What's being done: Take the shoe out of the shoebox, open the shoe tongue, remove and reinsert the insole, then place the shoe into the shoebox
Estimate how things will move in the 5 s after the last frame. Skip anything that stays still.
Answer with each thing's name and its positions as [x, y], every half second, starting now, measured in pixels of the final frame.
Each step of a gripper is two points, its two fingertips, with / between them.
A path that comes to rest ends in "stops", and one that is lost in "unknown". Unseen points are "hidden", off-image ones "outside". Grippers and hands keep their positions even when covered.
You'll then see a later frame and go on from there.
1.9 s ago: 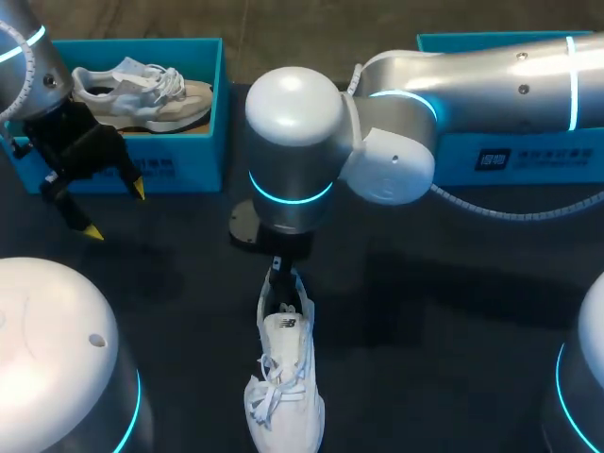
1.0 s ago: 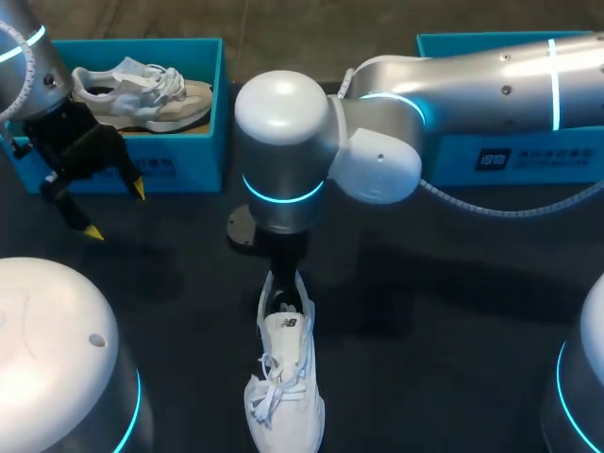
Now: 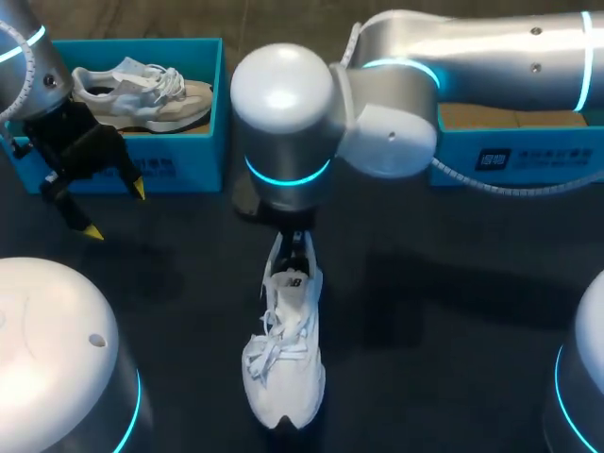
white sneaker: [284, 337] [289, 328] [314, 287] [359, 235] [401, 182] [401, 176] [420, 155] [462, 119] [494, 91] [526, 63] [542, 49]
robot's right gripper: [298, 242]/[299, 237] [300, 237]/[301, 231] [320, 199]/[321, 193] [355, 149]/[355, 144] [386, 106]/[386, 101] [386, 104]/[386, 99] [411, 77]/[411, 72] [449, 35]/[449, 30] [475, 9]/[475, 4] outside outside

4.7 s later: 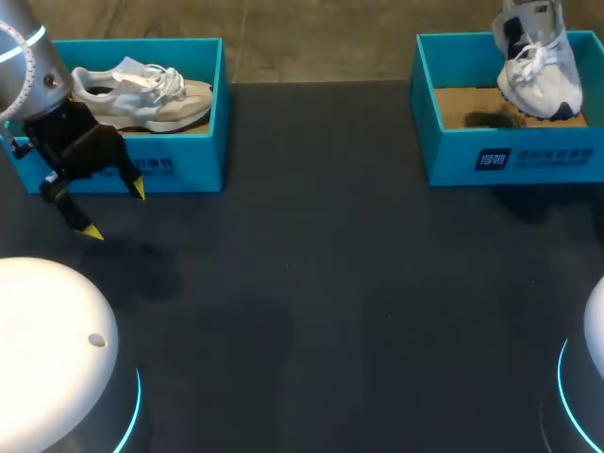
white sneaker: [539, 52] [545, 47] [551, 42] [551, 37] [532, 40] [517, 43] [518, 50] [522, 56] [524, 69] [526, 82] [528, 95]
robot's right gripper: outside outside outside outside [599, 4]/[602, 1] [593, 27]/[599, 26] [595, 35]/[601, 34] outside outside outside outside

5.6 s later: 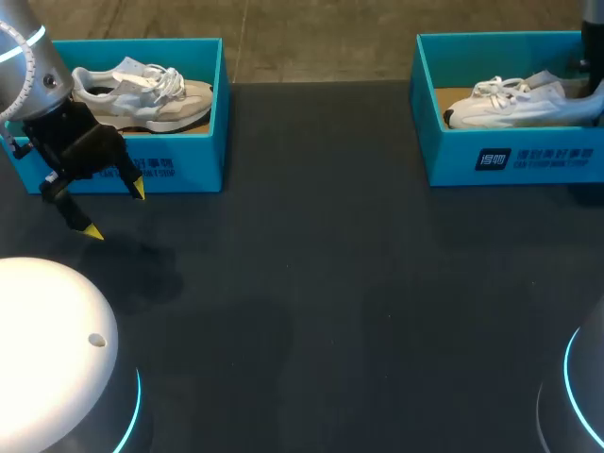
white sneaker: [526, 109] [523, 118] [522, 126] [521, 130] [517, 134] stops
robot's left gripper: [137, 200]/[101, 236] [137, 200]/[101, 236] [137, 200]/[101, 236] [137, 200]/[101, 236] [137, 200]/[101, 236] [137, 200]/[101, 236] [137, 200]/[101, 236] [137, 200]/[101, 236] [137, 200]/[101, 236] [137, 191]/[99, 228] [106, 149]/[58, 176]
robot's right gripper: [602, 104]/outside [592, 116]/[598, 115] [592, 127]/[597, 126] [590, 135]/[596, 134] [584, 138]/[598, 137] [567, 125]/outside [573, 106]/outside [568, 93]/outside [567, 81]/outside stops

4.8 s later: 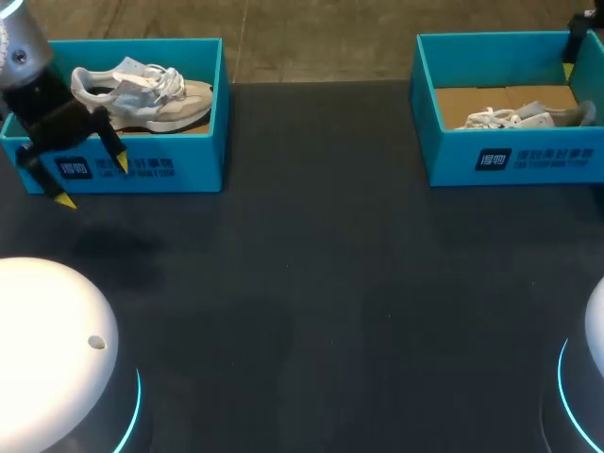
robot's left gripper: [119, 170]/[73, 201] [78, 117]/[28, 137] [61, 89]/[11, 103] [57, 71]/[9, 80] [64, 71]/[19, 75] [77, 71]/[35, 71] [93, 75]/[53, 74] [103, 81]/[63, 80] [103, 88]/[63, 87] [103, 95]/[64, 94] [101, 101]/[65, 100]

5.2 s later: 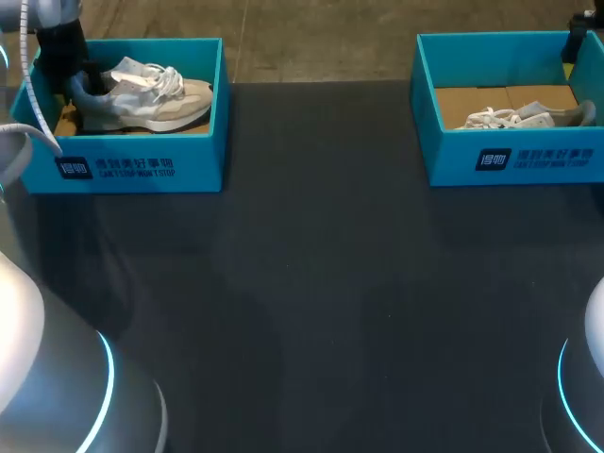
white and beige sneaker: [141, 98] [142, 94] [135, 87] [122, 65] [108, 43] [108, 44] [136, 90] [173, 150] [209, 202] [253, 245] [287, 275]
robot's left gripper: [96, 103]/[69, 103] [85, 102]/[77, 102] [74, 94]/[67, 94] [61, 73]/[53, 74] [36, 49]/[28, 49] [30, 48]/[20, 48] [58, 106]/[47, 106] [87, 165]/[75, 165] [111, 216]/[99, 215] [159, 245]/[147, 244] [189, 270]/[178, 269]

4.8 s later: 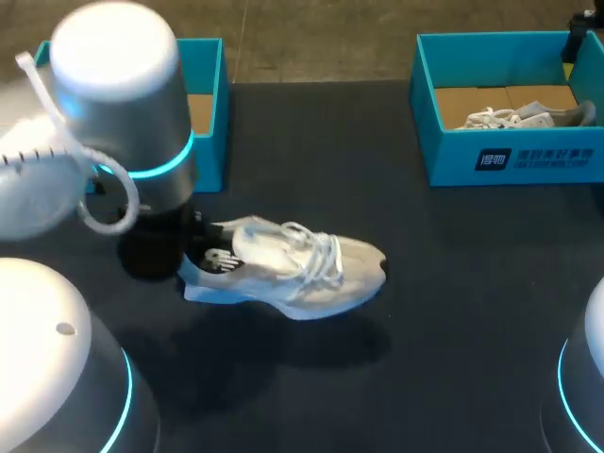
white and beige sneaker: [281, 269] [294, 284] [319, 299] [333, 312] [338, 318] stops
robot's left gripper: [182, 261]/[170, 260] [199, 279]/[188, 278] [228, 295]/[218, 294] [242, 307]/[232, 305] [251, 314]/[241, 313] [270, 309]/[237, 306] [268, 276]/[214, 285] [253, 247]/[201, 274] [239, 250]/[188, 282] [234, 244]/[190, 284] [211, 249]/[184, 295]

